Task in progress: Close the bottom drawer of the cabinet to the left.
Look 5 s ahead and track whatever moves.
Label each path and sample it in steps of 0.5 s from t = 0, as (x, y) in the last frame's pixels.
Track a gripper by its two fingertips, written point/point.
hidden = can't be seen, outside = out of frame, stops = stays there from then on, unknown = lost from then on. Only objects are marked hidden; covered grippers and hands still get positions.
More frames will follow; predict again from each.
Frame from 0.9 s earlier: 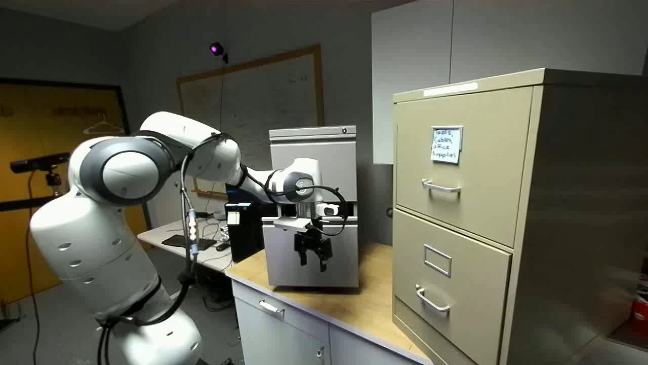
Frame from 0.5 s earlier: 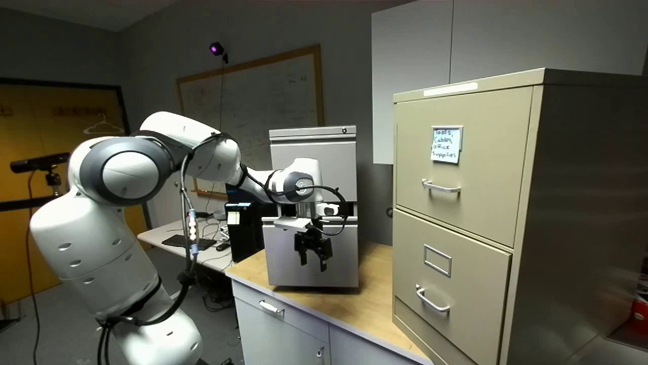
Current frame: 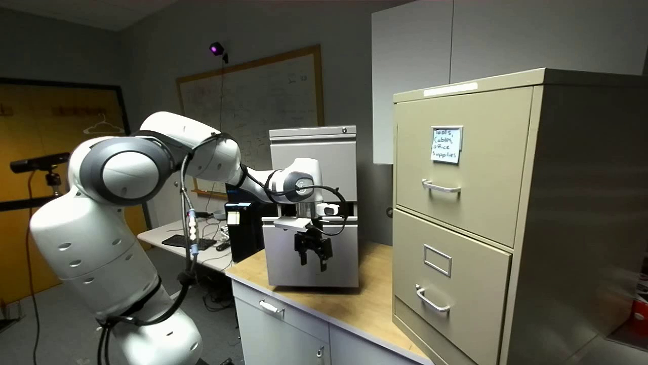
light gray cabinet drawer: (312, 250) (312, 250) (312, 250) (312, 250) (312, 250) (312, 250) (312, 249) (313, 247) (314, 244) (316, 240) (318, 236)
gripper: (323, 271)/(305, 265) (323, 271)/(305, 265) (324, 271)/(305, 265) (335, 270)/(318, 263) (334, 253)/(328, 247) (326, 241)/(326, 241) (320, 228)/(320, 228) (321, 224)/(321, 224) (322, 220)/(322, 220) (324, 216)/(324, 216) (325, 211)/(325, 211)

